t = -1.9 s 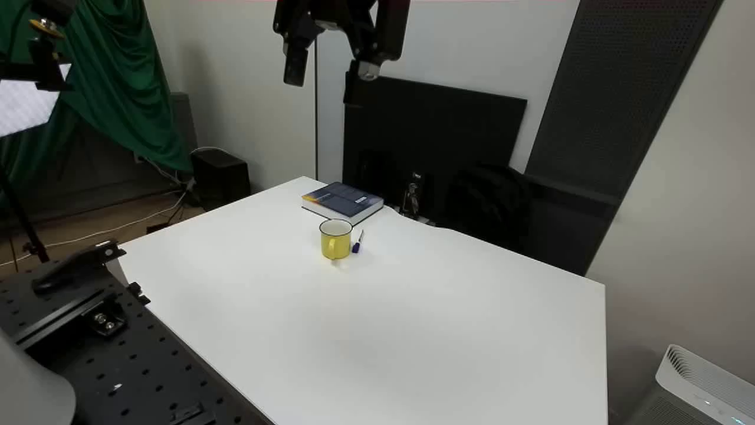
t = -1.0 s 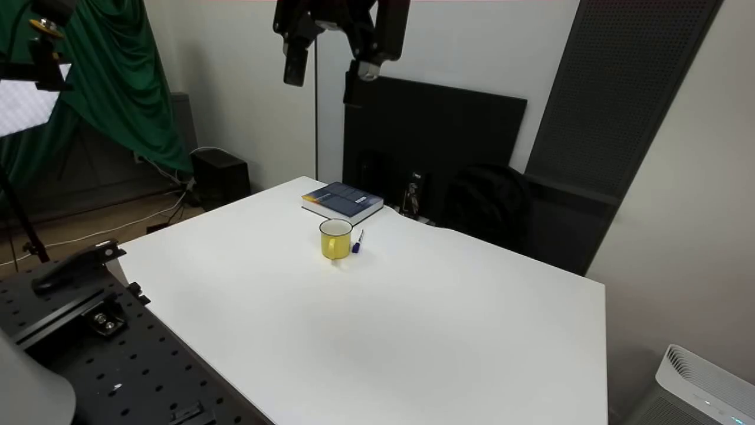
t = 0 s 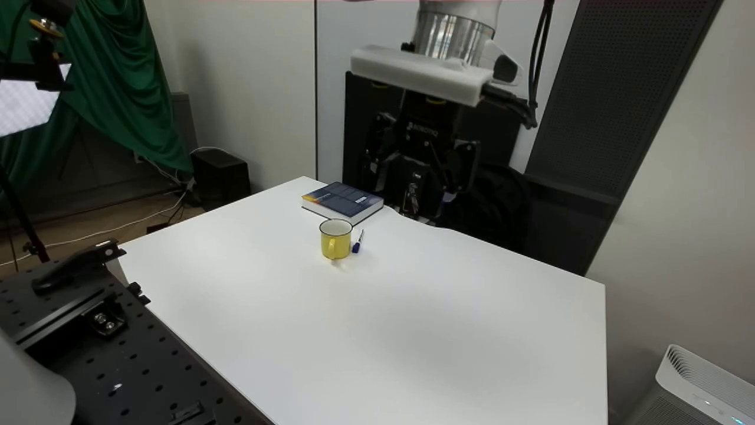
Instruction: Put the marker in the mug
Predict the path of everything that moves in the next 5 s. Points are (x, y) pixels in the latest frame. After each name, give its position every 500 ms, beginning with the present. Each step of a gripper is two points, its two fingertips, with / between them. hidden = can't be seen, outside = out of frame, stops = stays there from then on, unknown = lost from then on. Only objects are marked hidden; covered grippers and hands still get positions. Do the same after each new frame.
gripper: (436, 212)/(383, 190) (461, 220)/(412, 208) (452, 225)/(407, 214) (454, 225)/(408, 214) (435, 242)/(392, 233) (423, 257)/(385, 252) (415, 253)/(382, 247) (403, 246)/(375, 239) (400, 238)/(373, 232) stops

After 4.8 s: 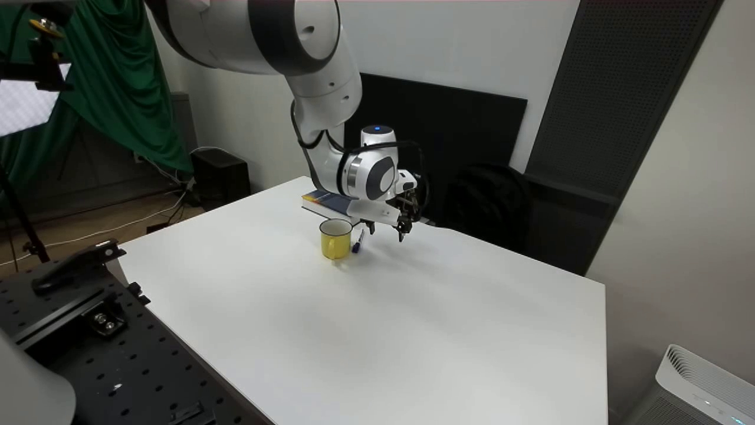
gripper: (401, 238)/(374, 232) (408, 234)/(382, 230) (409, 226)/(383, 222) (396, 221)/(371, 215) (383, 219)/(358, 214) (381, 221)/(355, 216) (383, 229)/(357, 223) (381, 236)/(355, 230) (382, 240)/(356, 235) stops

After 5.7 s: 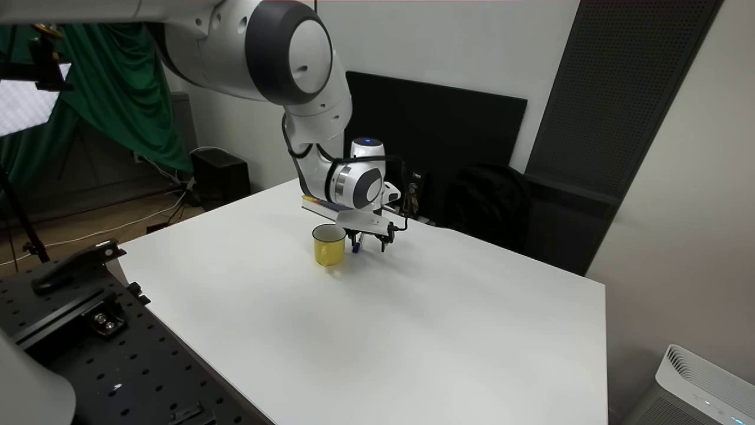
white marker with blue cap: (359, 241) (359, 241) (359, 241) (360, 241) (366, 243) (369, 243) (379, 242) (384, 233) (385, 218) (379, 202) (362, 194)
gripper: (383, 249)/(356, 244) (382, 249)/(356, 244) (375, 246)/(349, 242) (372, 252)/(349, 249) (373, 254)/(365, 253) (374, 255)/(368, 254) (384, 255)/(377, 254) (391, 244)/(384, 243) (391, 228)/(385, 228) (381, 206)/(374, 204) (353, 189)/(347, 186)

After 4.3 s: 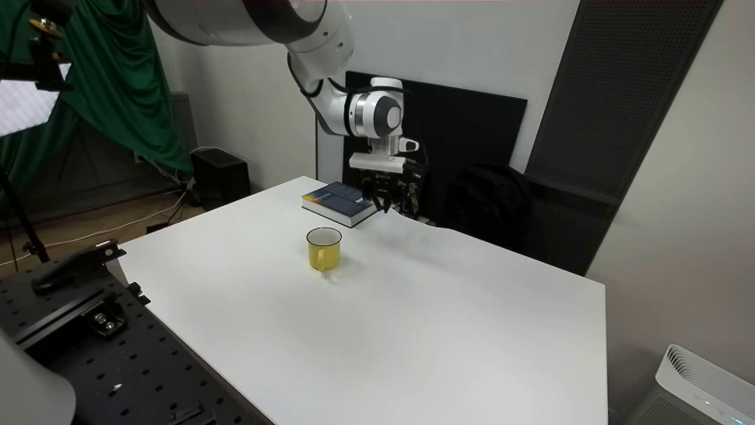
white marker with blue cap: (385, 204) (368, 196) (351, 188) (334, 186) (319, 196) (311, 210) (321, 225) (327, 235) (326, 241) (326, 247) (325, 249)
gripper: (387, 213)/(380, 212) (362, 194)/(356, 191) (337, 185)/(332, 180) (326, 187)/(321, 182) (306, 195)/(301, 189) (300, 210)/(295, 204) (310, 225)/(306, 218) (317, 236)/(313, 228) (315, 241)/(311, 234) (318, 247)/(310, 234) (340, 247)/(319, 226)

